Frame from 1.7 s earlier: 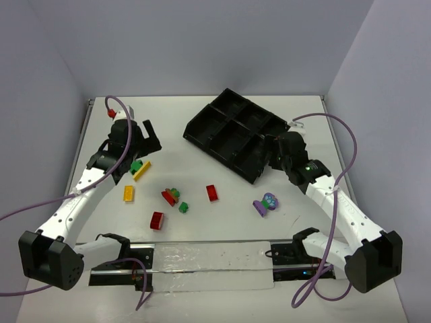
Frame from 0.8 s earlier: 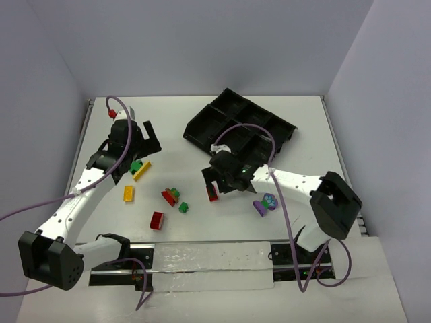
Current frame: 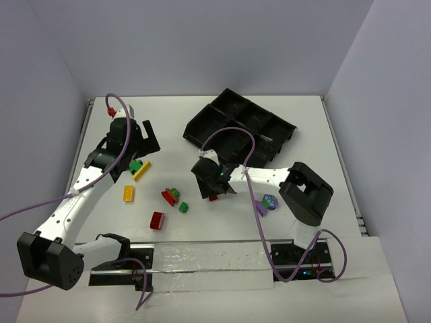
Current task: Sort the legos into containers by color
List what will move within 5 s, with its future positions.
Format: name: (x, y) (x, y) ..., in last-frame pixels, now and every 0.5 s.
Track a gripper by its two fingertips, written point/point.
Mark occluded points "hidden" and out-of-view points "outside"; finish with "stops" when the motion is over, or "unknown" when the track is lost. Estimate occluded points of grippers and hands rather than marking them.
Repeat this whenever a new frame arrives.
red rectangular brick: (212, 192) (212, 192) (212, 192) hidden hidden (245, 163) stops
red block with white side: (157, 221) (157, 221) (157, 221) (157, 221) (157, 221) (157, 221) (157, 221) (158, 221) (160, 221) (167, 215) (210, 175)
robot's left gripper: (134, 149)/(156, 142) (133, 152)/(155, 145) (133, 155)/(156, 148) (132, 154)/(155, 148) (133, 164)/(155, 156) (127, 180)/(147, 169) (137, 201)/(155, 187) (149, 218)/(169, 207) (154, 220)/(170, 211) (161, 214)/(168, 210) (212, 159)/(219, 158)
robot's right gripper: (206, 193)/(219, 188) (208, 194)/(217, 191) (208, 194)/(216, 191) (224, 156)/(232, 156) (248, 152)/(257, 153) (244, 154)/(264, 156) (233, 154)/(255, 155) (233, 154)/(255, 156) (233, 155)/(254, 156) (232, 155)/(254, 156) (248, 144)/(271, 147)

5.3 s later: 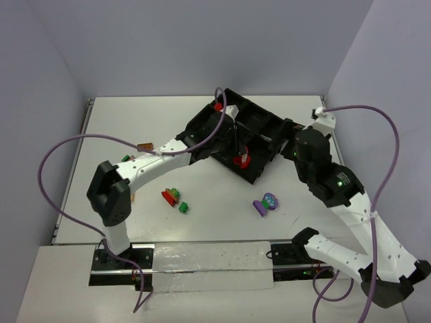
red block with white side: (241, 157) (263, 149) (260, 160) hidden hidden hidden hidden (259, 161) (259, 161) (259, 161) hidden
small green brick: (183, 207) (183, 207) (183, 207) (183, 207) (183, 207) (183, 207) hidden hidden (227, 136) (230, 148) (230, 148)
robot's left gripper: (239, 151)/(246, 151) (254, 142)/(269, 141) (232, 148)/(252, 148) (174, 169)/(194, 167) (177, 200)/(193, 199) (179, 207)/(193, 207) (181, 206)/(187, 206) (209, 155)/(215, 155) (224, 130)/(229, 130) (219, 135)/(235, 135) (170, 164)/(190, 162)
robot's right gripper: (274, 134)/(299, 142) (285, 137)/(310, 147) (282, 140)/(307, 149) (231, 164)/(253, 163) (225, 165)/(247, 164) (226, 164)/(249, 163) (229, 162)/(251, 162) (252, 154)/(275, 158) (261, 165)/(284, 170) (261, 171)/(283, 175) (254, 175)/(276, 178)

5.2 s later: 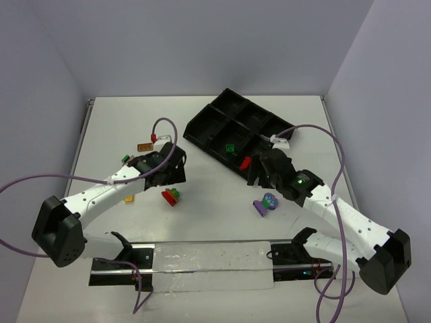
red curved piece: (168, 198) (168, 198) (170, 199) (170, 199) (169, 199) (169, 197) (171, 188) (176, 178) (186, 170) stops
small green brick: (175, 193) hidden hidden hidden hidden (175, 192) (178, 184) (184, 174) (193, 166) stops
brown flat plate: (172, 195) (172, 195) hidden hidden (172, 195) (173, 194) (175, 185) (180, 176) (190, 168) stops
robot's left gripper: (160, 180)/(179, 177) (160, 201)/(179, 192) (165, 203)/(178, 195) (163, 202)/(182, 192) (161, 200)/(176, 185) (163, 198)/(175, 184) (167, 194)/(174, 186) (174, 166)/(183, 160) (186, 164)/(194, 157) stops
robot's right gripper: (249, 177)/(271, 178) (241, 173)/(263, 173) (241, 174)/(263, 174) (241, 174)/(263, 174) (241, 175)/(263, 175) (241, 175)/(264, 175) (241, 175)/(264, 175) (221, 171)/(240, 170) (195, 167)/(209, 165) (192, 167)/(202, 166) (192, 166)/(198, 165)

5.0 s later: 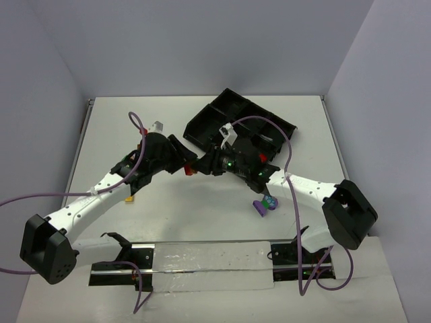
red curved piece: (187, 168) (187, 167) (194, 170) (198, 173) (193, 172) (187, 172) (184, 172) (183, 172) (181, 168) (181, 155) (187, 142)
small green brick: (195, 164) (195, 162) (201, 165) (206, 167) (200, 166) (194, 165) (192, 164) (195, 159) (207, 156) (214, 175) (215, 191)
brown flat plate: (191, 166) (191, 165) (198, 168) (203, 170) (197, 169) (191, 167) (188, 166) (192, 162) (204, 158) (213, 176) (215, 192)
robot's left gripper: (188, 161)/(196, 155) (182, 164)/(198, 154) (162, 151)/(175, 145) (183, 163)/(187, 163) (185, 164)/(187, 165) (186, 165)/(187, 166) (187, 165)/(187, 165) (187, 165)/(187, 165) (184, 165)/(186, 163) (183, 139)/(186, 137) (185, 137)/(189, 134)
robot's right gripper: (192, 166)/(198, 165) (192, 164)/(197, 164) (203, 168)/(208, 167) (206, 170)/(210, 170) (202, 166)/(205, 165) (191, 166)/(193, 166) (190, 167)/(192, 167) (194, 162)/(196, 161) (205, 157)/(211, 157) (211, 188)/(218, 187) (211, 185)/(229, 183)

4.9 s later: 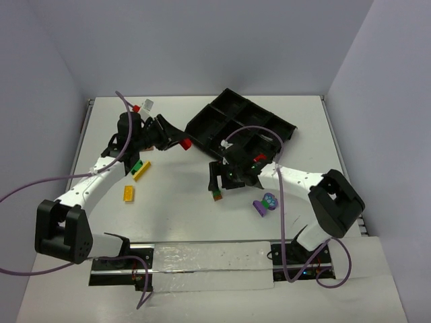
red curved piece: (185, 142) (218, 141) (251, 141) (255, 155) hidden (255, 155) (255, 155) (255, 155) (255, 155) hidden hidden
small green brick: (215, 191) (215, 191) (215, 191) (215, 191) (215, 191) (215, 191) (215, 191) (215, 191) (215, 185) (217, 168) (215, 170)
brown flat plate: (215, 192) (215, 192) (215, 192) (215, 192) (215, 192) (215, 192) (215, 192) (215, 192) (214, 186) (213, 170) (211, 172)
robot's left gripper: (184, 138)/(188, 135) (218, 143)/(222, 140) (252, 136)/(257, 133) (247, 141)/(263, 135) (180, 121)/(197, 111) (154, 132)/(172, 120) (154, 136)/(173, 124) (154, 138)/(173, 126) (160, 147)/(179, 139) (182, 155)/(191, 153) (192, 159)/(194, 162)
robot's right gripper: (210, 188)/(227, 186) (263, 143)/(284, 148) (277, 145)/(298, 152) (275, 150)/(296, 156) (236, 180)/(253, 177) (210, 188)/(228, 180) (211, 189)/(223, 184) (210, 193)/(221, 189) (209, 183)/(216, 181) (213, 169)/(216, 168) (212, 169)/(213, 167)

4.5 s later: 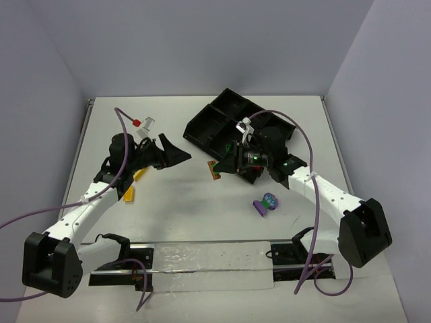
small green brick: (217, 168) (215, 170) (213, 172) (211, 173) (211, 173) (211, 170) (220, 158) (221, 154) (221, 151) stops
brown flat plate: (213, 170) (211, 172) (209, 174) (207, 176) (207, 176) (205, 176) (199, 169) (197, 162) (196, 154) (196, 137) (197, 116)
robot's left gripper: (180, 157)/(190, 155) (191, 158)/(193, 161) (198, 165)/(199, 168) (203, 168)/(203, 171) (204, 169)/(204, 171) (204, 169)/(204, 170) (196, 164)/(196, 165) (191, 158)/(193, 158) (190, 152)/(192, 152) (189, 125)/(193, 123) (192, 113)/(197, 110)
robot's right gripper: (214, 168)/(218, 167) (212, 169)/(213, 167) (209, 171)/(210, 170) (207, 173)/(208, 172) (207, 174)/(207, 172) (207, 173)/(208, 171) (217, 154)/(220, 154) (224, 138)/(231, 139) (223, 136)/(235, 137) (229, 135)/(245, 136) (249, 142)/(267, 144)

